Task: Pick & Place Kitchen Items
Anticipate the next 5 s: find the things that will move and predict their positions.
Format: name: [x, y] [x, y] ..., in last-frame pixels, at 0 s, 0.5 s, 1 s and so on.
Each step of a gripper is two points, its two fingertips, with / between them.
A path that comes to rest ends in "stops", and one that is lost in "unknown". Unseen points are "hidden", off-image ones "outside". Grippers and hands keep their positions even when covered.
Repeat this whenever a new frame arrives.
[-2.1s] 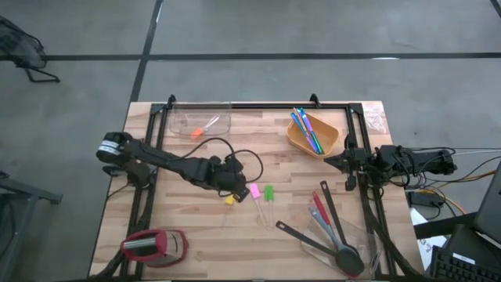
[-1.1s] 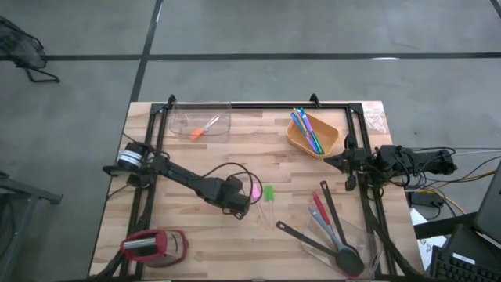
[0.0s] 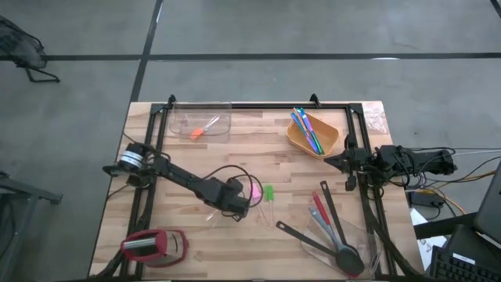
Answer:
robot's left gripper: [231, 197]/[231, 198] [231, 195]/[231, 195] [224, 203]/[227, 206] [219, 200]/[226, 206] [225, 202]/[226, 203] [230, 199]/[230, 199] [228, 193]/[234, 200] [229, 194]/[235, 200] [233, 196]/[234, 197] [227, 160]/[228, 161] [211, 117]/[212, 118]

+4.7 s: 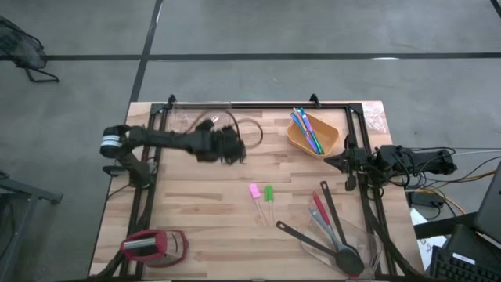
pink silicone spatula: [258, 204] [258, 204] [258, 204] [258, 204] [258, 204] [258, 204] hidden [248, 200] stops
robot's left gripper: [224, 135]/[225, 137] [209, 111]/[211, 113] [209, 115]/[211, 117] [212, 115]/[218, 121] [241, 150]/[248, 156] [263, 190]/[269, 197] [261, 202]/[264, 206] [250, 201]/[252, 203] [250, 188]/[254, 194] stops

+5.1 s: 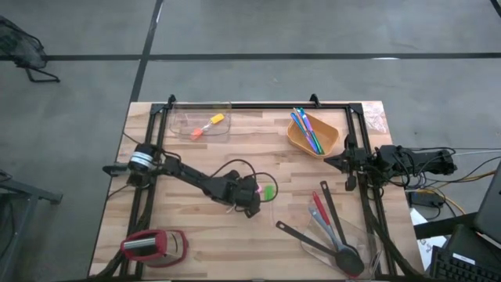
robot's left gripper: [247, 186]/[253, 196] [245, 190]/[247, 193] [249, 189]/[249, 189] [255, 186]/[258, 192] [250, 185]/[254, 194] [248, 189]/[249, 193] [252, 190]/[252, 190] [252, 187]/[252, 187] [246, 176]/[246, 176] [231, 138]/[231, 138] [213, 109]/[213, 109]

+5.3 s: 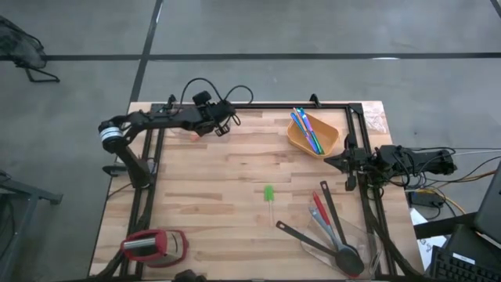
green silicone spatula: [270, 205] [270, 205] [270, 205] [270, 205] [270, 205] [270, 201] [271, 196] [270, 194] [270, 194] [264, 196] hidden
robot's left gripper: [215, 106]/[216, 107] [223, 109]/[227, 113] [255, 153]/[263, 162] [267, 178]/[276, 188] [261, 185]/[270, 193] [261, 192]/[261, 192] [256, 189]/[257, 191] [256, 194]/[261, 206] [255, 192]/[259, 202] [256, 195]/[256, 196] [244, 181]/[245, 182]

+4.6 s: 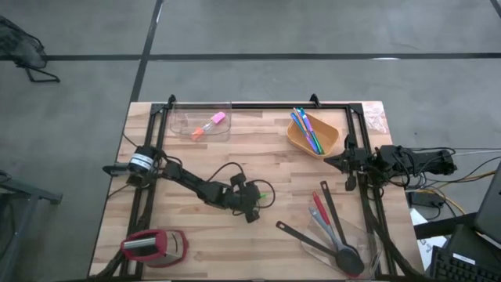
green silicone spatula: [263, 197] hidden hidden hidden hidden hidden [209, 129] stops
robot's left gripper: [256, 194]/[257, 195] [240, 177]/[240, 178] [215, 139]/[216, 140] [198, 125]/[199, 126] [198, 121]/[202, 125] [203, 120]/[208, 124] [231, 143]/[231, 143] [213, 157]/[213, 157] [197, 157]/[197, 157] [192, 158]/[192, 158] [192, 156]/[193, 158]

